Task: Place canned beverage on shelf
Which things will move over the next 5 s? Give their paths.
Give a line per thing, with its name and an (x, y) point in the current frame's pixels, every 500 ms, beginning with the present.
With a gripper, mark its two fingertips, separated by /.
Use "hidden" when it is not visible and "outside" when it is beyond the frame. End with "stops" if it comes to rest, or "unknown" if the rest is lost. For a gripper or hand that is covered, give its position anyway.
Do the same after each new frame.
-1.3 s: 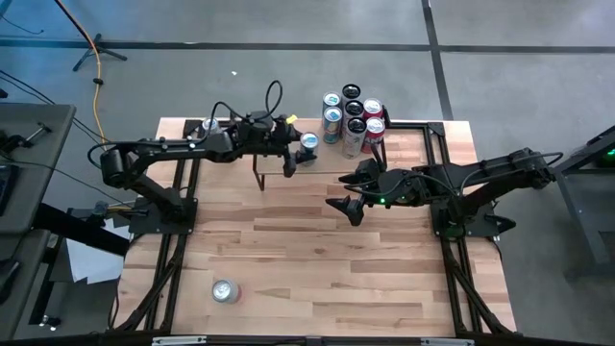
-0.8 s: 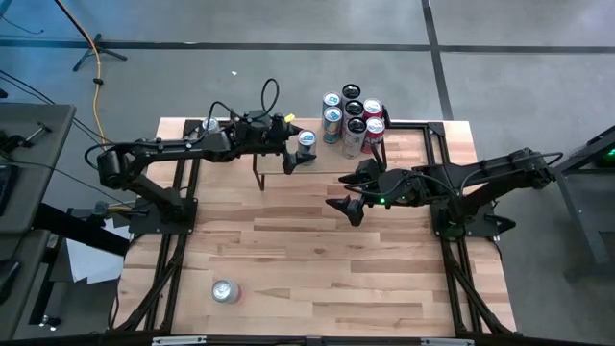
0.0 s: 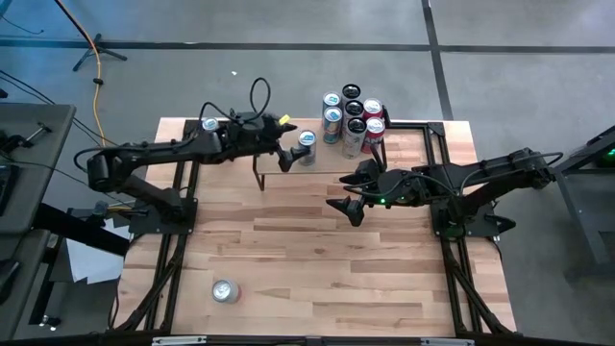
blue and silver slim can: (307, 148) (307, 148) (307, 148) (307, 148) (307, 148) (306, 147) (312, 147) (324, 144) (334, 146) stops
robot's left gripper: (297, 129)/(308, 149) (284, 137)/(297, 155) (289, 168)/(310, 179) (296, 156)/(321, 164) (293, 141)/(318, 145) (297, 141)/(314, 143) (310, 142)/(321, 143) (320, 137)/(331, 141) (326, 139)/(338, 144) stops
robot's right gripper: (327, 201)/(339, 181) (327, 201)/(339, 181) (332, 192)/(343, 175) (335, 193)/(347, 176) (336, 194)/(348, 176) (337, 194)/(348, 176) (337, 197)/(348, 179) (340, 192)/(350, 173) stops

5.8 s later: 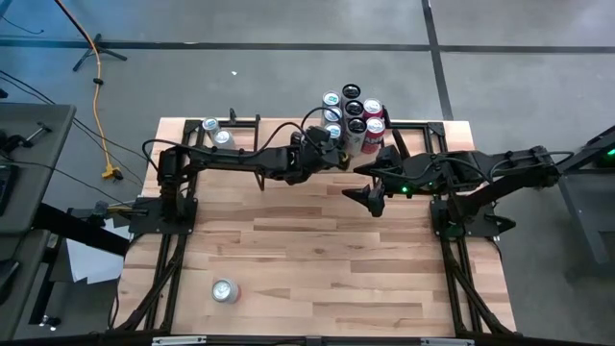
robot's left gripper: (325, 135)/(338, 140) (322, 134)/(341, 142) (325, 140)/(343, 149) (314, 135)/(334, 144) (305, 147)/(323, 162) (249, 146)/(265, 165) (244, 155)/(257, 175) (250, 165)/(260, 188) stops
robot's right gripper: (343, 191)/(353, 172) (343, 191)/(353, 172) (343, 192)/(353, 172) (343, 192)/(353, 172) (344, 191)/(354, 172) (330, 190)/(336, 184) (325, 172)/(325, 172) (325, 159)/(325, 159) (327, 152)/(327, 152) (328, 148)/(328, 148) (329, 145)/(329, 145)

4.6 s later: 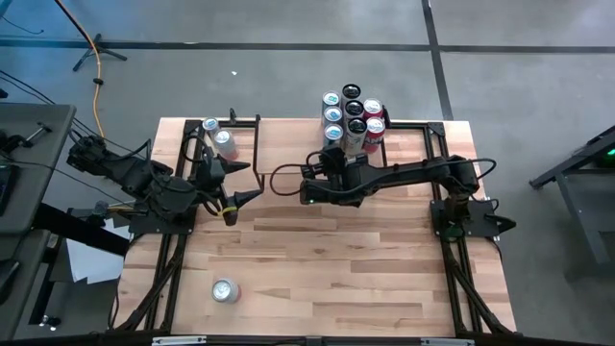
robot's left gripper: (250, 165)/(260, 187) (245, 162)/(255, 184) (239, 154)/(250, 176) (242, 158)/(250, 182) (242, 161)/(250, 185) (258, 168)/(264, 184) (267, 175)/(268, 176) (267, 168)/(267, 169) (263, 154)/(265, 158) (228, 114)/(244, 125) (206, 105)/(226, 108)
robot's right gripper: (328, 147)/(328, 147) (330, 145)/(330, 145) (333, 145)/(333, 145) (330, 158)/(330, 158) (365, 183)/(365, 183) (351, 196)/(351, 196) (348, 191)/(348, 191) stops

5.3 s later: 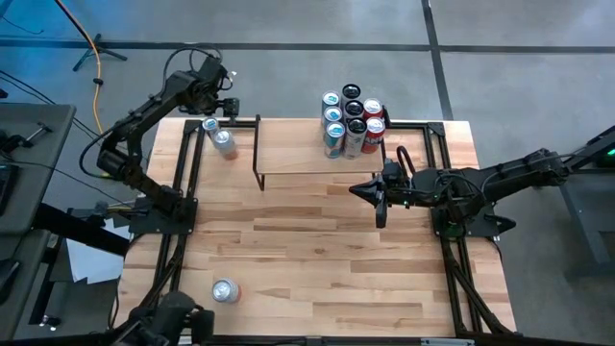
blue and silver slim can: (214, 133) (214, 133) (214, 133) (215, 132) (216, 132) (216, 122) (216, 101) (230, 84) (267, 91) (286, 114) (286, 138)
robot's left gripper: (205, 112)/(225, 114) (201, 117)/(221, 117) (201, 125)/(220, 125) (203, 126)/(219, 125) (206, 125)/(216, 125) (207, 120)/(217, 120) (199, 98)/(210, 97) (207, 81)/(218, 81) (238, 73)/(248, 78) (271, 117)/(278, 129) (272, 131)/(278, 144)
robot's right gripper: (349, 189)/(349, 189) (352, 193)/(352, 193) (353, 194)/(353, 194) (353, 195)/(353, 195) (353, 194)/(353, 194) (353, 194)/(353, 194) (353, 194)/(353, 194) (350, 191)/(350, 191) (348, 189)/(348, 189) (348, 185)/(348, 185) (324, 184)/(325, 181)

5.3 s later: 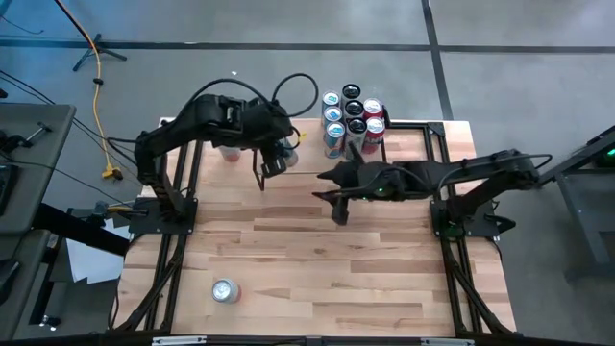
blue and silver slim can: (286, 153) (286, 161) (286, 161) (289, 167) (293, 171) (297, 172) (301, 174) (317, 196) (320, 195) (301, 162) (298, 157)
robot's left gripper: (278, 134)/(282, 146) (278, 142)/(281, 155) (278, 141)/(281, 154) (279, 145)/(282, 158) (293, 156)/(294, 170) (293, 157)/(294, 172) (283, 154)/(285, 174) (261, 150)/(266, 168) (265, 168)/(269, 183) stops
robot's right gripper: (313, 192)/(317, 178) (308, 186)/(317, 165) (306, 181)/(315, 161) (299, 186)/(308, 161) (295, 189)/(305, 164) (293, 188)/(300, 168) (299, 184)/(304, 170) (324, 209)/(327, 196) (318, 204)/(325, 194) (294, 167)/(304, 160) (285, 152)/(297, 147)

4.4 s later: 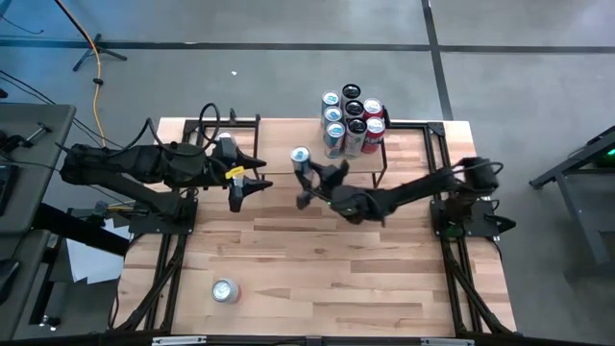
blue and silver slim can: (302, 163) (298, 158) (295, 153) stops
robot's left gripper: (266, 165)/(270, 180) (266, 164)/(270, 180) (266, 165)/(270, 181) (266, 165)/(270, 181) (266, 165)/(270, 182) (266, 165)/(270, 182) (266, 164)/(270, 181) (266, 164)/(270, 180) (265, 159)/(270, 176) (271, 163)/(275, 180) (279, 164)/(281, 180)
robot's right gripper: (298, 170)/(308, 163) (285, 151)/(297, 146) (286, 152)/(298, 146) (285, 154)/(300, 147) (284, 155)/(299, 149) (279, 159)/(300, 149) (282, 158)/(304, 147) (285, 177)/(309, 164) (310, 210)/(330, 191) (361, 208)/(374, 187) (377, 197)/(374, 173)

